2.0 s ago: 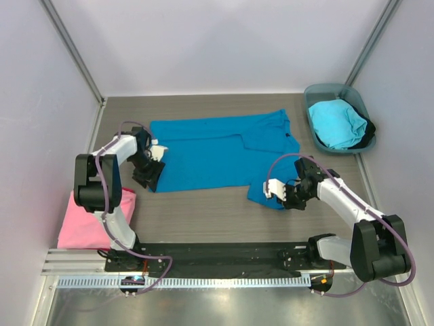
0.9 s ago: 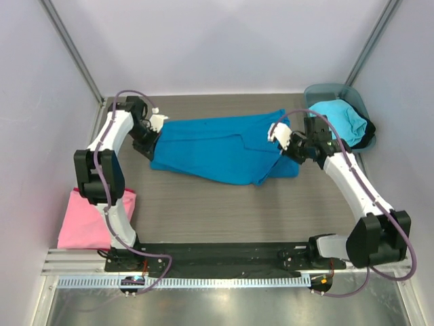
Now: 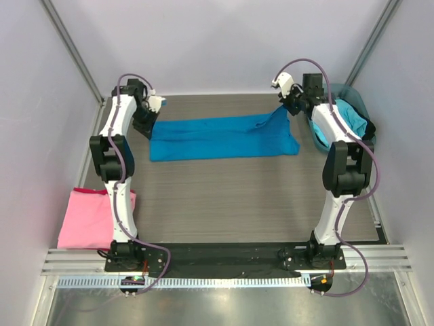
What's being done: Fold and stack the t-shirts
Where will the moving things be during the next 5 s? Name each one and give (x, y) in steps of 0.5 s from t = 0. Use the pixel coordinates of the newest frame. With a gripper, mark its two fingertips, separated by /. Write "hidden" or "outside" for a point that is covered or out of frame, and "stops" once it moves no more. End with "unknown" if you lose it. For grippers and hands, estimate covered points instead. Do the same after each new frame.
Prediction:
blue t-shirt: (226, 137) (226, 137) (226, 137) (226, 138) (227, 139) (227, 140) (226, 149) (225, 156) stops
robot's left gripper: (150, 138)/(150, 138) (144, 135)/(152, 138) (147, 149)/(157, 151) (149, 156)/(159, 157) (149, 159)/(155, 159) (152, 167)/(152, 167) (148, 182)/(148, 182) (152, 189)/(152, 189) stops
robot's right gripper: (285, 106)/(285, 106) (281, 109)/(285, 104) (298, 135)/(304, 131) (291, 147)/(299, 143) (289, 150)/(296, 146) (290, 155)/(291, 155) (292, 162)/(296, 159) (267, 150)/(270, 144) (262, 146)/(266, 141) (258, 147)/(260, 143) (252, 135)/(252, 135)

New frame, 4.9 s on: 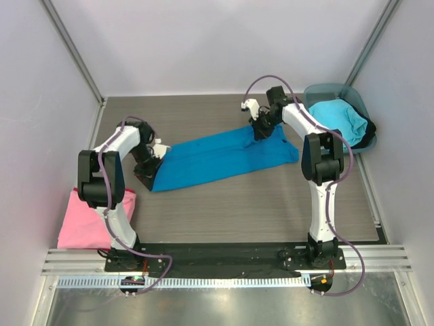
robot's left gripper: (151, 190)/(151, 190) (152, 189)/(154, 190) (140, 175)/(145, 184) (150, 183)/(154, 191) (154, 194)/(156, 197) (162, 204)/(162, 204) (165, 207)/(165, 207) (171, 210)/(171, 210) (194, 223)/(194, 223) (219, 222)/(219, 228) (196, 168)/(203, 177)
robot's right gripper: (255, 139)/(255, 139) (234, 132)/(237, 126) (246, 134)/(250, 128) (253, 138)/(257, 133) (255, 138)/(258, 132) (270, 136)/(275, 132) (272, 137)/(278, 132) (271, 133)/(271, 133) (257, 117)/(258, 116) (248, 106)/(254, 101) (257, 94)/(269, 90)

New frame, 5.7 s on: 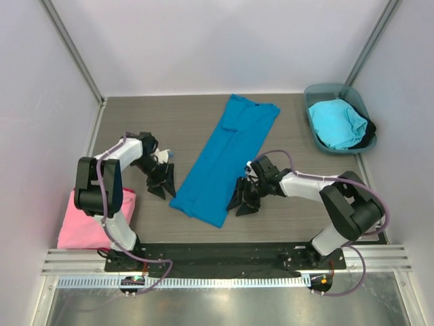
blue t-shirt: (226, 161) (226, 161) (228, 156) (230, 149) (233, 144) (235, 142) (236, 141) stops
robot's left gripper: (166, 198)/(175, 196) (169, 203)/(175, 201) (172, 205)/(176, 204) (175, 198)/(175, 198) (187, 160)/(187, 160) (198, 149)/(198, 149) (204, 143)/(204, 143) (206, 140)/(206, 140) (207, 138)/(209, 138) (186, 145)/(199, 144) (187, 167)/(199, 163)
robot's right gripper: (228, 209)/(237, 214) (219, 217)/(228, 222) (217, 221)/(223, 224) (222, 217)/(222, 217) (235, 186)/(236, 186) (246, 171)/(246, 171) (250, 166)/(250, 166) (250, 159)/(250, 159) (251, 161)/(252, 162) (251, 166)/(257, 171) (246, 178)/(252, 184)

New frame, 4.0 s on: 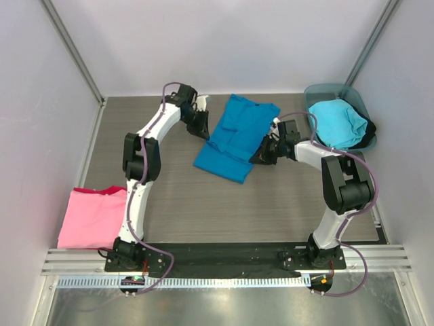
blue t-shirt: (237, 138) (237, 138) (237, 138) (237, 138) (237, 138) (239, 141) (242, 149) (244, 150) (245, 143) (247, 139) (248, 138)
robot's left gripper: (207, 138)/(209, 138) (186, 145)/(199, 144) (187, 167)/(199, 163) (193, 167)/(201, 164) (197, 167)/(200, 166) (199, 169)/(199, 169) (203, 167)/(203, 167) (206, 160)/(206, 160) (219, 128)/(219, 128) (227, 113)/(227, 113) (217, 92)/(229, 91)
robot's right gripper: (251, 161)/(252, 162) (251, 166)/(257, 171) (246, 178)/(252, 184) (240, 176)/(245, 183) (236, 177)/(240, 182) (241, 182)/(241, 182) (248, 183)/(248, 183) (254, 183)/(254, 183) (263, 152)/(263, 153) (268, 139)/(268, 139) (279, 113)/(284, 120)

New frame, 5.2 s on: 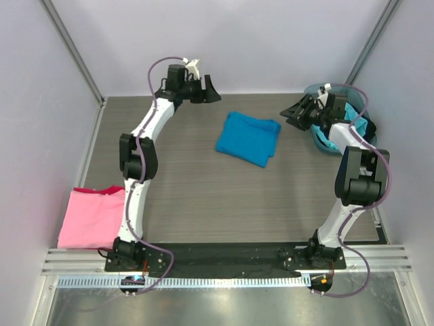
blue t-shirt: (248, 139) (248, 139) (248, 139) (248, 139) (249, 139) (240, 146) (213, 162) (188, 182) (165, 206) (140, 213) (129, 209)
robot's left gripper: (209, 98)/(221, 98) (210, 125)/(219, 120) (212, 128)/(221, 123) (220, 126)/(229, 121) (231, 130)/(238, 125) (237, 138)/(237, 138) (203, 150)/(203, 150) (169, 169)/(169, 169) (153, 195)/(153, 195) (130, 198)/(131, 198) (123, 196)/(123, 196)
robot's right gripper: (280, 114)/(286, 121) (274, 123)/(278, 127) (266, 122)/(269, 126) (270, 124)/(274, 128) (270, 123)/(274, 126) (270, 123)/(274, 127) (280, 106)/(284, 109) (281, 112)/(285, 115) (275, 119)/(279, 121) (270, 119)/(274, 121) (266, 120)/(270, 121)

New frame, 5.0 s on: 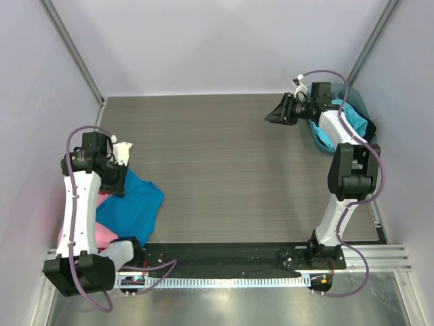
blue t-shirt: (129, 209) (119, 201) (114, 206) (108, 211) (100, 217) (98, 216) (96, 216) stops
robot's left gripper: (122, 194)/(123, 194) (114, 187)/(115, 187) (105, 197)/(105, 197) (86, 202)/(86, 202) (78, 212)/(78, 212) (77, 204)/(77, 204) (62, 194)/(76, 195) (81, 138)/(102, 142) (107, 179)/(122, 181) (108, 177)/(118, 179) (109, 179)/(118, 181)
robot's right gripper: (266, 119)/(270, 121) (267, 122)/(271, 123) (265, 124)/(269, 125) (264, 122)/(268, 123) (258, 125)/(262, 125) (256, 128)/(260, 128) (256, 129)/(259, 130) (256, 129)/(260, 130) (257, 128)/(262, 128) (256, 132)/(260, 132) (258, 133)/(262, 133)

